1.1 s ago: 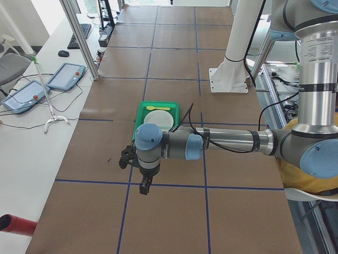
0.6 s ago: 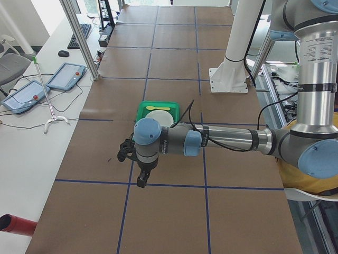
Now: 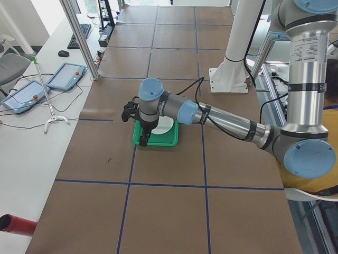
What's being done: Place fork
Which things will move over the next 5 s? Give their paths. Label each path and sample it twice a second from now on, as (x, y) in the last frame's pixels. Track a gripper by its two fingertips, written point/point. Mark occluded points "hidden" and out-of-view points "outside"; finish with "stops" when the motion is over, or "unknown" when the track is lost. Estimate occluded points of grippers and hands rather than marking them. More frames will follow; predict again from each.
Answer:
pale plastic fork: (159, 127) (159, 127) (159, 127) (159, 127) (159, 127) (159, 127) (159, 127) (159, 123) (158, 121) (153, 128) (154, 135)
black robot gripper: (143, 147)/(145, 143) (148, 140)/(150, 137) (154, 133)/(155, 130) (159, 129)/(159, 127) (161, 130)/(161, 128) (161, 130)/(162, 128) (162, 129)/(163, 128) (162, 125)/(162, 123) (161, 124)/(161, 122) (157, 130)/(158, 129) (158, 138)/(158, 137)

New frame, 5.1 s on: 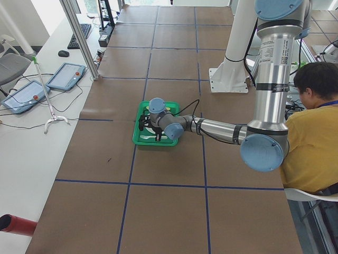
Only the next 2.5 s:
black robot gripper: (158, 141)/(158, 139) (157, 142)/(158, 140) (152, 149)/(153, 147) (142, 162)/(144, 159) (145, 177)/(147, 174) (148, 190)/(150, 187)

